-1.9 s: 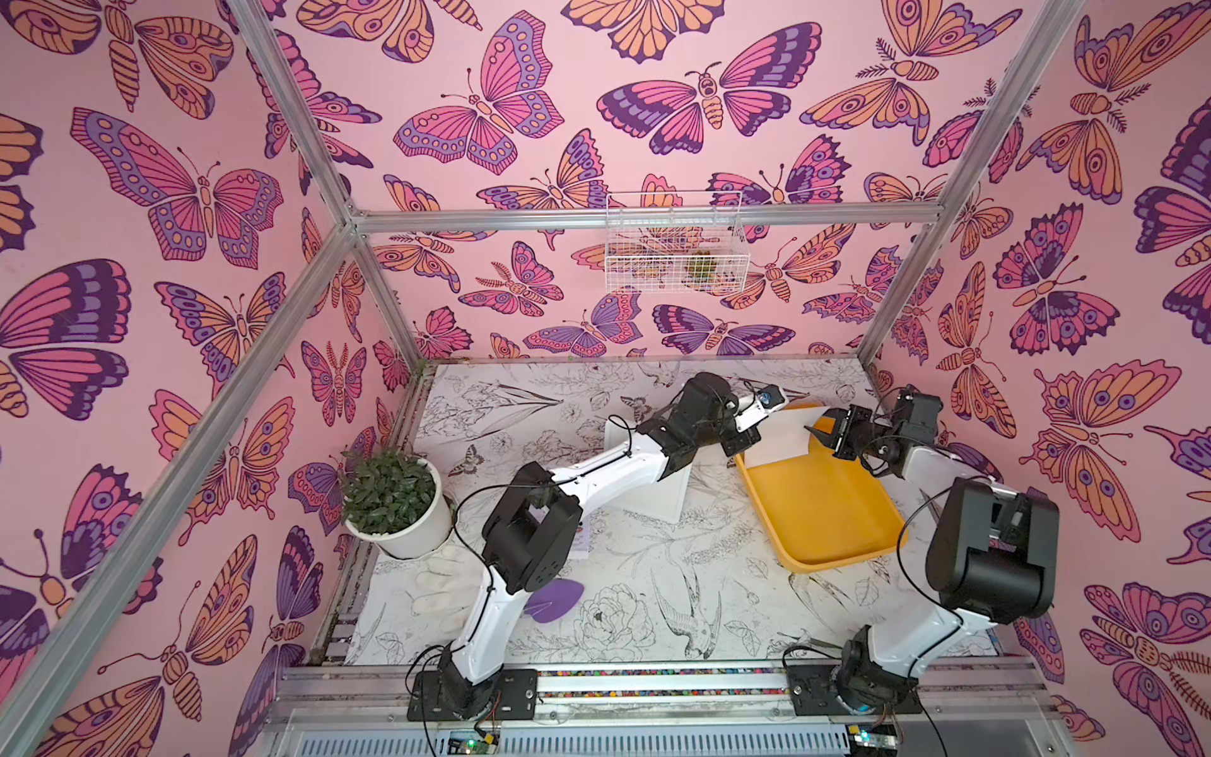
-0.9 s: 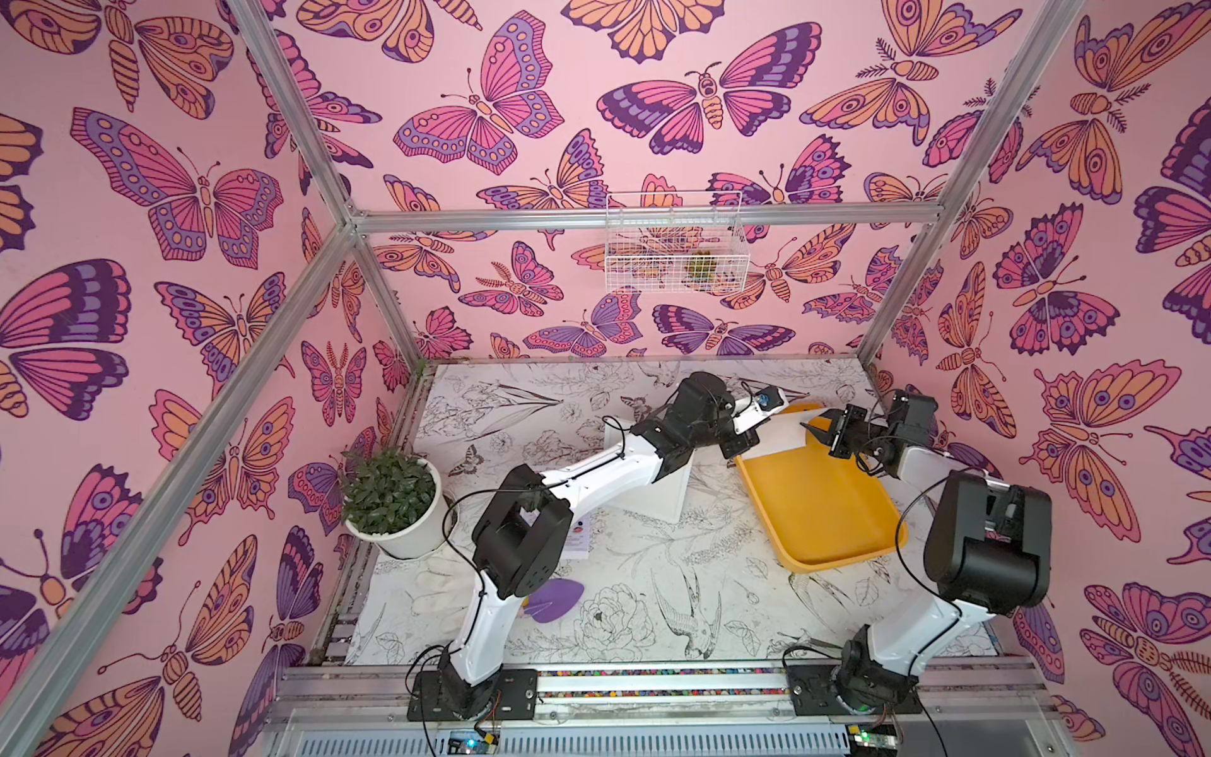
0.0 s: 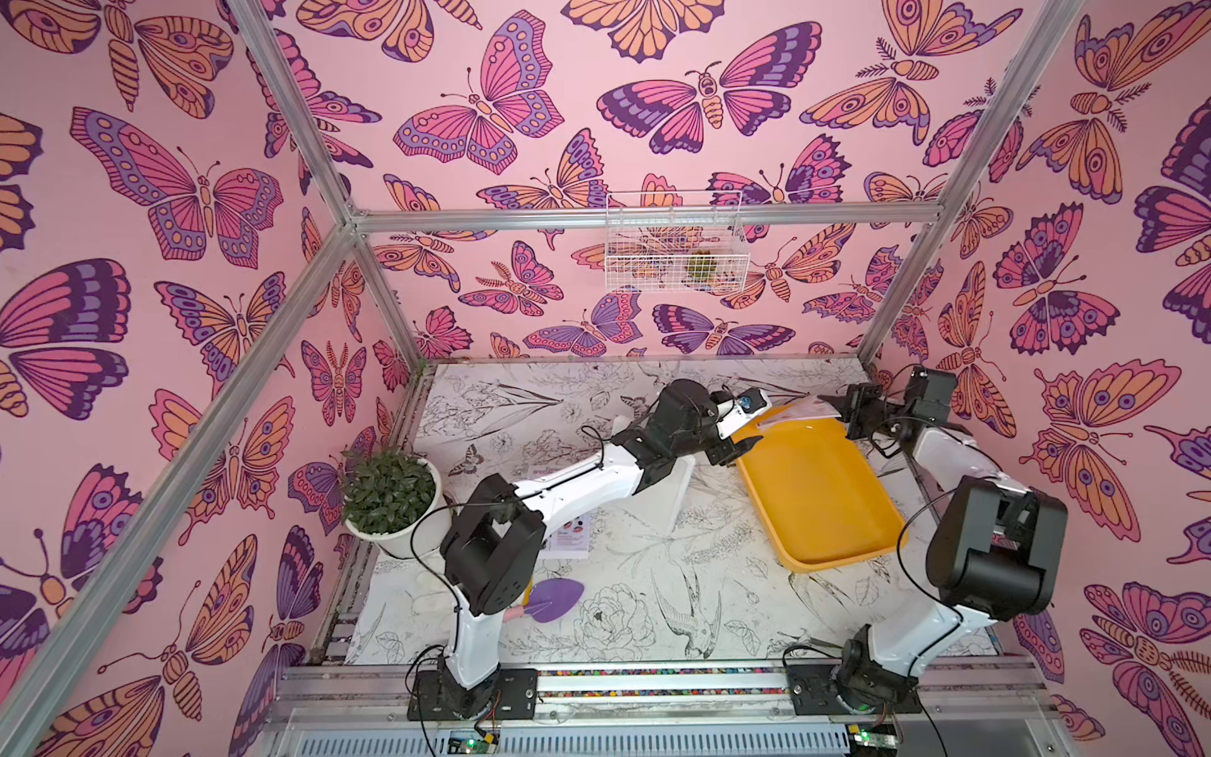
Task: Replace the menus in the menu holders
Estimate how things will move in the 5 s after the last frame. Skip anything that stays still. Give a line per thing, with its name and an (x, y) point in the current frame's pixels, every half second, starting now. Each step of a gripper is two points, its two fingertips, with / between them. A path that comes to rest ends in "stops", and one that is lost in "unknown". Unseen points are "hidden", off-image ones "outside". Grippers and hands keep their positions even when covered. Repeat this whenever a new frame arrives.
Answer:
white printed menu sheet: (797, 411) (797, 388) (734, 374) (693, 372) (694, 384) (691, 384) (688, 384) (687, 388) (688, 388) (696, 385) (700, 381)
robot's left gripper: (745, 406)/(761, 437) (727, 394)/(753, 421) (598, 411)/(634, 414) (607, 469)/(634, 470) (611, 471)/(637, 472) (609, 474)/(635, 475) (607, 473)/(632, 474) (606, 472)/(632, 474) (611, 471)/(625, 473) (630, 448)/(644, 450) (618, 441)/(633, 444)
robot's right gripper: (819, 398)/(819, 398) (820, 353)/(820, 354) (760, 317)/(760, 317) (706, 342)/(707, 342) (703, 346)/(703, 346) (701, 346)/(701, 346) (699, 348)/(700, 348) (699, 352)/(699, 352) (700, 353)/(700, 353) (722, 344)/(722, 344) (728, 343)/(728, 343)

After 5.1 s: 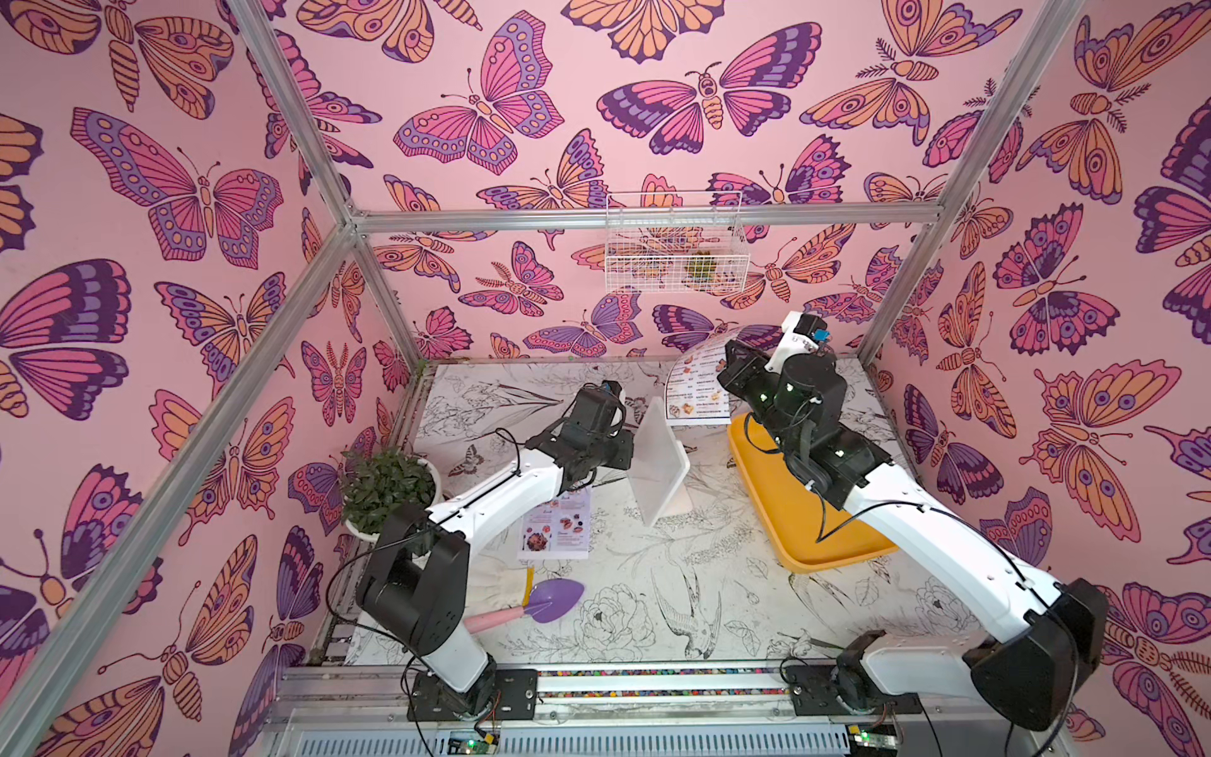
white printed menu sheet: (700, 380) (710, 392) (708, 399) (708, 404) (708, 403) (711, 401) (710, 404) stops
robot's right gripper: (729, 343)/(729, 343) (739, 352)/(740, 353) (739, 357)/(739, 357) (737, 362)/(737, 362) (738, 364)/(738, 365) (740, 363)/(740, 364) (739, 365)/(739, 365) (742, 366)/(742, 367) stops

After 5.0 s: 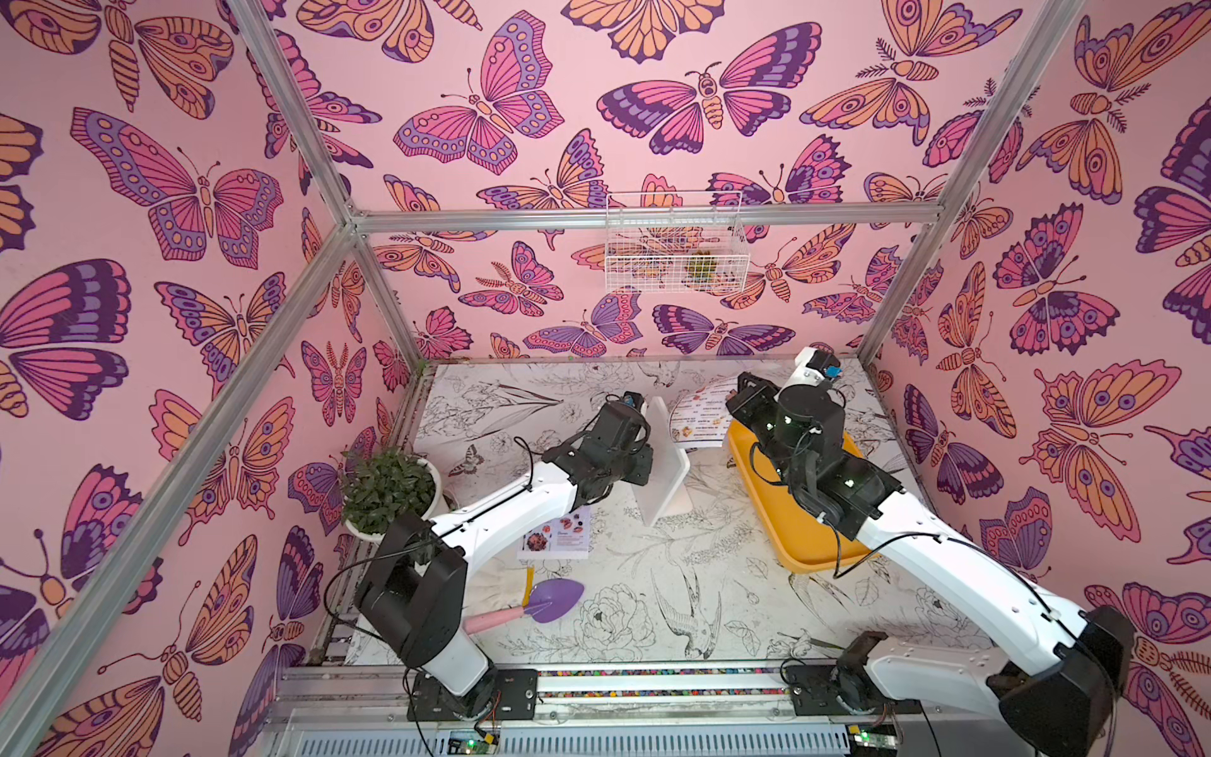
white printed menu sheet: (706, 411) (709, 413) (713, 417) (716, 420) (718, 420) (710, 416) (696, 407) (689, 390) (683, 388) stops
robot's right gripper: (742, 375)/(742, 375) (749, 376)/(749, 376) (755, 379)/(755, 380) (759, 381)/(759, 382) (759, 382)/(760, 382) (742, 377)/(742, 378) (721, 370)/(721, 370) (709, 365)/(709, 365) (699, 363)/(699, 363) (695, 364)/(695, 364) (692, 374)/(692, 374)

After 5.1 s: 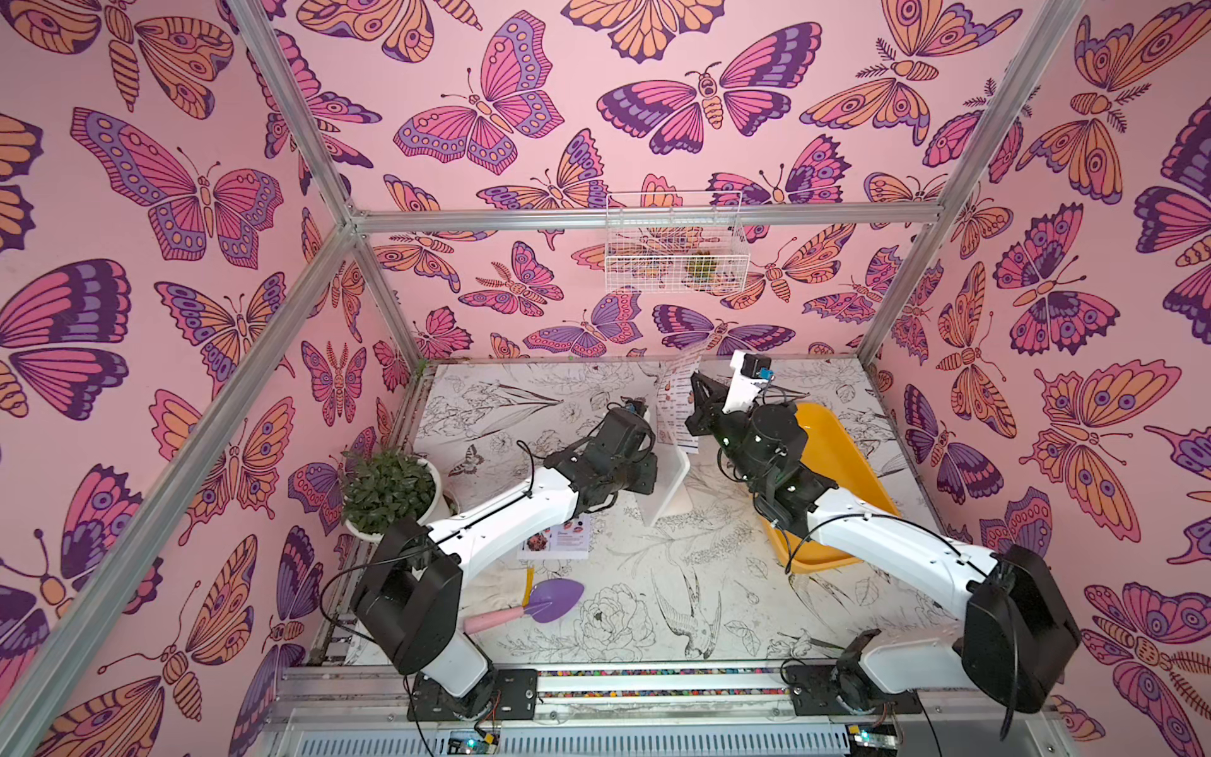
robot's right gripper: (693, 376)/(693, 376) (684, 382)/(684, 382) (682, 382)/(683, 382) (686, 384)/(687, 384) (683, 386)/(684, 386) (685, 388)/(685, 388) (684, 394)/(684, 394) (686, 392)/(686, 392) (688, 394)/(688, 394) (678, 396)/(692, 396) (684, 388)/(709, 390)

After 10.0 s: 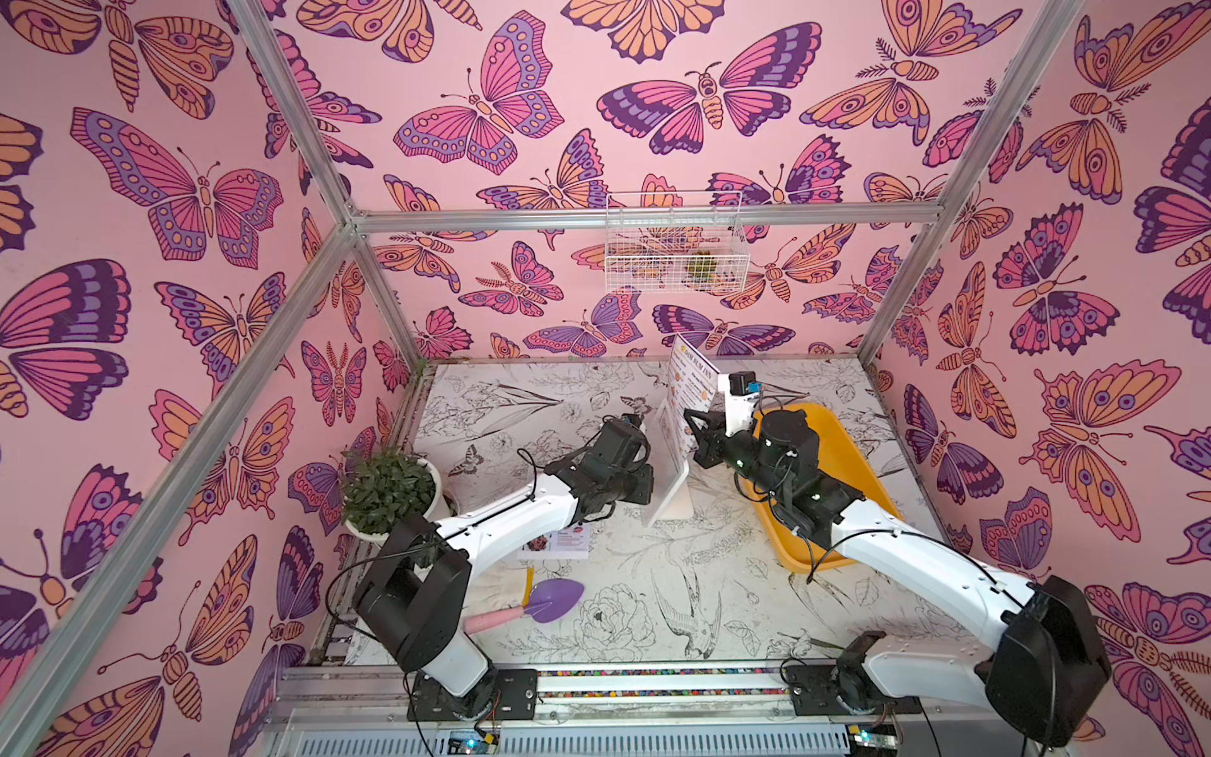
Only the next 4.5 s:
white printed menu sheet: (691, 399) (690, 405) (683, 424) (677, 435) (674, 437) (674, 439) (674, 439) (671, 444) stops
robot's right gripper: (686, 412)/(686, 411) (684, 417)/(686, 416) (675, 430)/(681, 428) stops

